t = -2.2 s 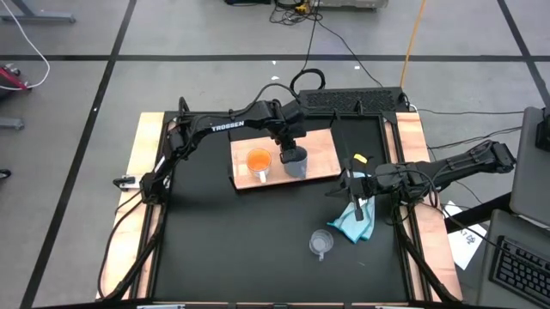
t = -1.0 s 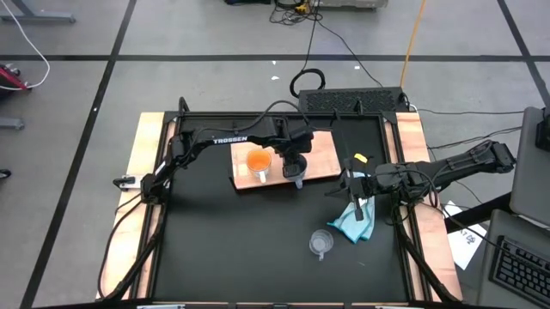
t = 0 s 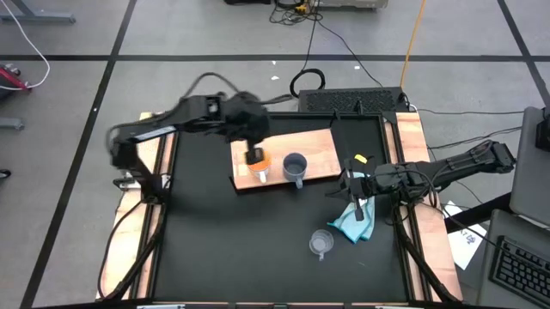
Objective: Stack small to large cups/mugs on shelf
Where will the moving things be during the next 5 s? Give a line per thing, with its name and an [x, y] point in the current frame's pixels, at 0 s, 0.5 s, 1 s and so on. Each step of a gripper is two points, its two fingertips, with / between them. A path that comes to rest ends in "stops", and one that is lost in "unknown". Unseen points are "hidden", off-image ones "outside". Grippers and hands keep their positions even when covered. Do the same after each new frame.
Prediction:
left gripper: [260, 146]/[260, 138] [238, 166]/[237, 161] [224, 178]/[224, 175] [221, 183]/[221, 181] [220, 186]/[220, 184] stops
right gripper: [325, 196]/[325, 193] [325, 196]/[325, 193] [324, 196]/[324, 193] [324, 196]/[324, 193] [323, 196]/[323, 193] [324, 197]/[324, 194] [323, 205]/[322, 202] [321, 217]/[319, 214] [321, 227]/[317, 223] [323, 236]/[315, 229] [325, 241]/[315, 233]

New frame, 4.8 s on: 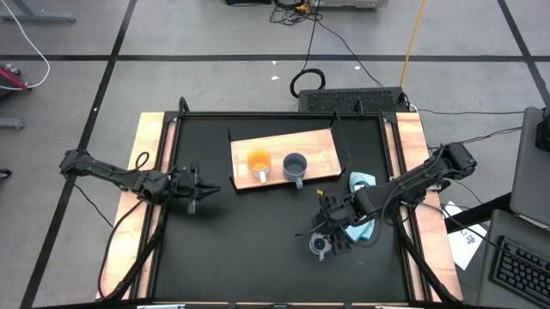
small clear cup: [321, 243] [321, 243] [321, 242] [321, 239] [318, 235] [322, 221] [323, 221] [318, 195] [329, 174] [328, 171] [326, 169]
right gripper: [325, 241]/[315, 233] [325, 241]/[316, 233] [324, 238]/[321, 233] [322, 234]/[320, 230] [321, 230]/[318, 226] [325, 211]/[322, 208] [327, 210]/[325, 207] [321, 183]/[321, 179] [330, 162]/[330, 159] [329, 160]/[329, 157] [327, 159]/[327, 156]

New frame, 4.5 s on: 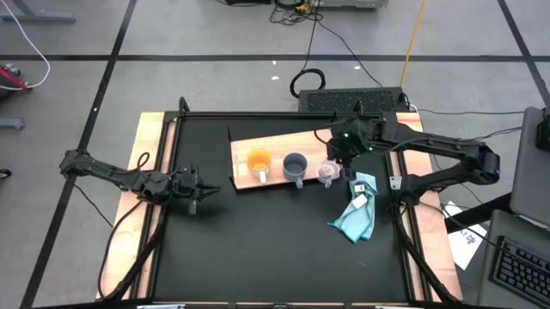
small clear cup: [328, 171] [326, 169] [324, 167] [322, 165] [319, 164] stops
left gripper: [221, 189]/[221, 187] [221, 189]/[221, 187] [221, 189]/[221, 187] [221, 189]/[221, 187] [221, 189]/[221, 187] [221, 189]/[221, 187] [221, 189]/[221, 187] [221, 189]/[221, 187] [219, 188]/[219, 187] [213, 182]/[213, 180] [210, 180]/[210, 178]
right gripper: [329, 160]/[329, 157] [327, 159]/[327, 156] [324, 158]/[324, 154] [322, 156]/[322, 152] [320, 154]/[320, 150] [319, 154]/[320, 149] [318, 152]/[320, 146] [315, 150]/[318, 143] [315, 154]/[317, 150] [338, 167]/[339, 164] [345, 180]/[345, 177]

